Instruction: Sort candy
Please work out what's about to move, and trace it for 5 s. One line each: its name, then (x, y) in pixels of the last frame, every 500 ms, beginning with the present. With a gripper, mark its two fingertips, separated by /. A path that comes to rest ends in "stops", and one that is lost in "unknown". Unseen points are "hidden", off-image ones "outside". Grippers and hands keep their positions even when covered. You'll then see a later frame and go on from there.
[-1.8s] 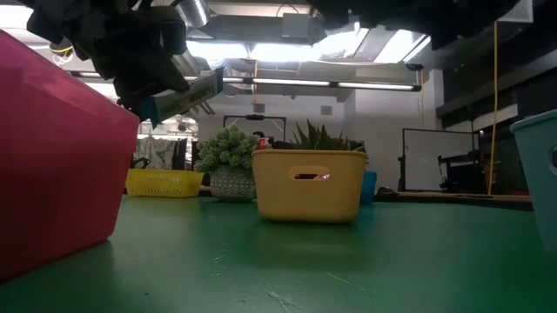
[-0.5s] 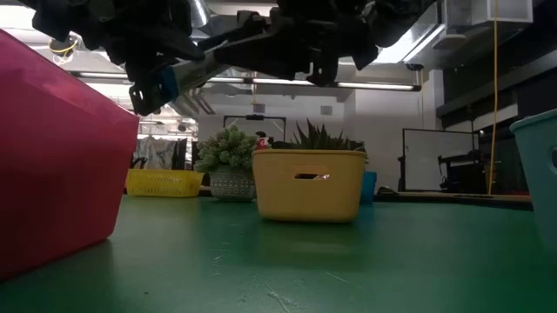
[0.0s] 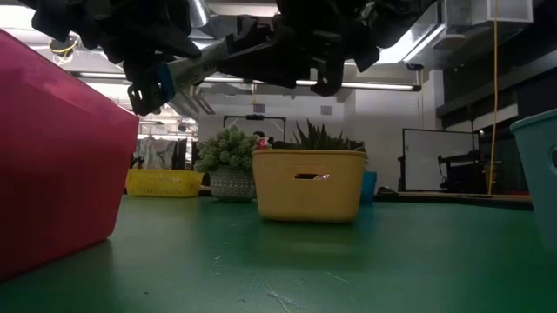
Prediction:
white and blue Hershey's bar: (196, 68) (195, 68) (193, 70) (259, 57) (513, 35) hidden hidden hidden hidden hidden hidden
robot's left gripper: (199, 76)/(197, 61) (199, 76)/(197, 61) (202, 84)/(201, 58) (201, 88)/(201, 57) (198, 95)/(198, 65) (186, 103)/(185, 72) (137, 148)/(133, 125) (97, 181)/(95, 168) (120, 134)/(114, 135) (67, 158)/(56, 160) (62, 167)/(53, 168)
robot's right gripper: (220, 65)/(208, 59) (216, 62)/(212, 61) (216, 65)/(214, 64) (267, 51)/(263, 51) (488, 2)/(475, 9) outside outside outside outside outside outside

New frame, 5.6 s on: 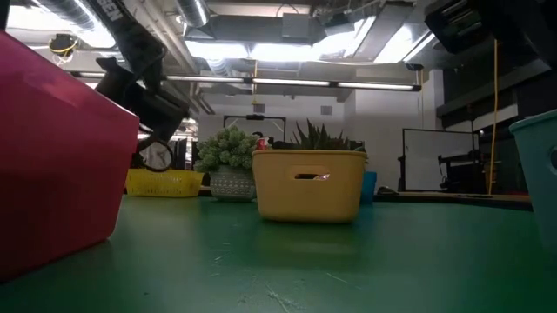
white and blue Hershey's bar: hidden hidden hidden hidden hidden (195, 153) (234, 122) (270, 85) (305, 49) (306, 41) (302, 45)
robot's left gripper: (47, 189)/(38, 192) (47, 199)/(37, 202) (42, 200)/(37, 202) (87, 192)/(84, 191) (154, 173)/(151, 168) (208, 148)/(205, 138) (248, 114)/(243, 101) (284, 73)/(279, 56) (312, 34)/(307, 15) (319, 23)/(313, 3) (320, 22)/(315, 2)
robot's right gripper: outside outside outside outside outside/(491, 71) (471, 27)/(414, 23) (416, 15)/(371, 7) (344, 14)/(314, 9) (329, 19)/(302, 12) (319, 31)/(292, 21) (310, 27)/(303, 24)

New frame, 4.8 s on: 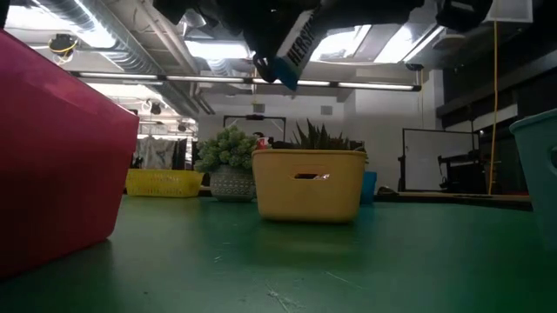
white and blue Hershey's bar: (302, 43) (301, 48) (383, 38) hidden hidden hidden hidden hidden hidden hidden hidden
robot's left gripper: (320, 21)/(314, 1) (324, 33)/(319, 9) (323, 37)/(319, 6) (318, 25)/outside (320, 27)/outside (238, 39)/(230, 11) (72, 99)/(60, 89) outside outside outside outside
robot's right gripper: (313, 28)/(298, 22) (311, 30)/(305, 28) (367, 34)/(361, 33) outside outside outside outside outside outside outside outside

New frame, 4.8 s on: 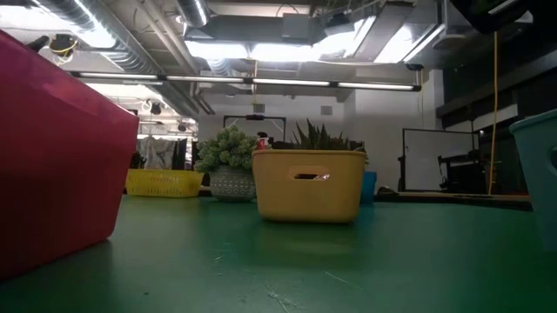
robot's left gripper: outside outside outside outside outside outside outside outside outside outside (183, 102)/(183, 102)
robot's right gripper: outside outside outside outside outside outside outside outside outside outside/(536, 40) (510, 39)/(457, 58)

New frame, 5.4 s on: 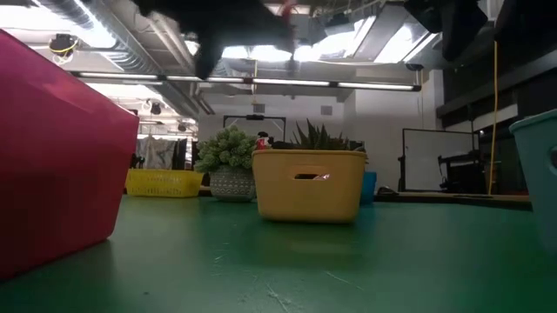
red candy packet: (289, 30) (336, 80) (331, 104) (327, 133) (323, 163) (320, 180) stops
robot's left gripper: (286, 38)/(286, 38) (339, 87)/(339, 87) (333, 116)/(333, 116) (327, 129)/(334, 121) (317, 101)/(323, 92) (237, 42)/(236, 28) outside outside outside outside outside
robot's right gripper: (500, 41)/(451, 59) (493, 33)/(444, 52) stops

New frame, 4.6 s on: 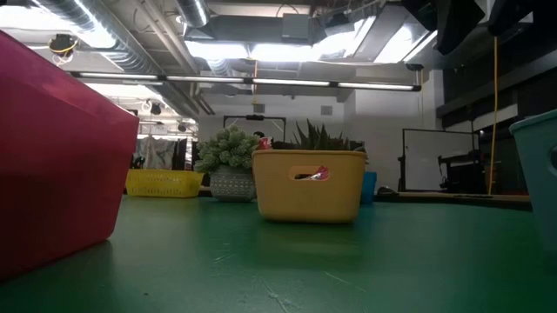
yellow candy packet: hidden hidden hidden hidden (176, 126) (209, 71) (220, 56) (223, 53) (236, 60) (288, 104) (329, 139)
silver and teal wrapped candy: hidden hidden hidden (110, 203) (124, 203) stops
robot's left gripper: outside outside outside (13, 212)/(13, 212) (141, 159)/(141, 159) (219, 75)/(219, 75) (227, 65)/(227, 65) (227, 64)/(227, 64) (228, 63)/(229, 59) (226, 72)/(229, 60) (226, 65)/(225, 50)
robot's right gripper: (493, 32)/(445, 52) (493, 32)/(444, 52) (493, 32)/(444, 52) (493, 32)/(444, 52) (397, 5)/(374, 18) (285, 2)/(288, 16) (231, 23)/(242, 35) (225, 41)/(229, 45) (241, 31)/(242, 31) (317, 86)/(317, 86) (328, 111)/(331, 112)

